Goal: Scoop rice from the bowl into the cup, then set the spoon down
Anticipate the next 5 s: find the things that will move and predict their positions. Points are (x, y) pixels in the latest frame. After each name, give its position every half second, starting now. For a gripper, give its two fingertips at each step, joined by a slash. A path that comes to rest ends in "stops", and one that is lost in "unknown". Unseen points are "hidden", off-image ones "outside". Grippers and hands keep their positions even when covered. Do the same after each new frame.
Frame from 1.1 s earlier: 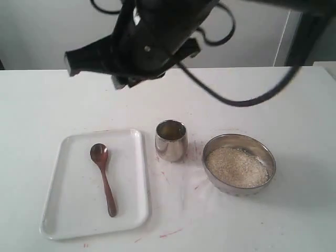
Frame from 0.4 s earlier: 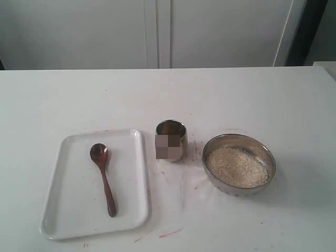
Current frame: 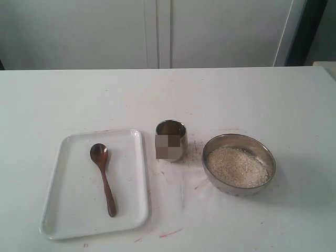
robot's right gripper: outside outside outside outside (307, 205)/(308, 202) (295, 222)/(296, 218) outside outside outside (297, 240)/(299, 237) outside

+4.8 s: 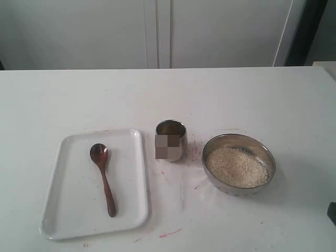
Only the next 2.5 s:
robot's right gripper: (330, 214)/(333, 213) outside stops

